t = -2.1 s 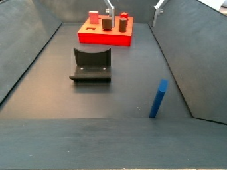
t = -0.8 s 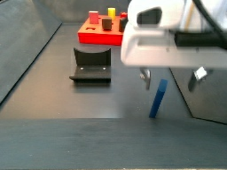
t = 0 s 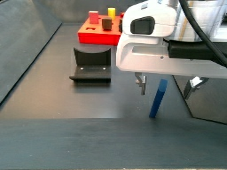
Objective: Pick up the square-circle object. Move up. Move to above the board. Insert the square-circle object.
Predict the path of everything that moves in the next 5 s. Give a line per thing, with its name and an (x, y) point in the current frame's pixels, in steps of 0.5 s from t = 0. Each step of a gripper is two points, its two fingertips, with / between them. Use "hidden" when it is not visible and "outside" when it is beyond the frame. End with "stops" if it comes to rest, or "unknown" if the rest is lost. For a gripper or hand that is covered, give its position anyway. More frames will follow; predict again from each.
blue two-pronged square-circle peg: (159, 98) (161, 98) (161, 98) (165, 89) (186, 76) (208, 62) (209, 39) (196, 14) (169, 2) hidden hidden
gripper: (145, 92)/(183, 96) (153, 92)/(170, 93) (153, 92)/(170, 94) (156, 82)/(174, 84) (167, 73)/(187, 74) (198, 49)/(223, 53) outside outside outside outside outside

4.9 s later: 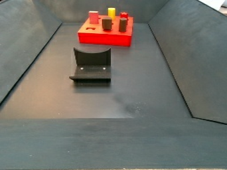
blue two-pronged square-circle peg: hidden hidden hidden hidden hidden hidden hidden (125, 1) (124, 2) (125, 5) (125, 9)
gripper: outside outside outside outside outside outside outside outside outside outside (127, 1)/(126, 3)

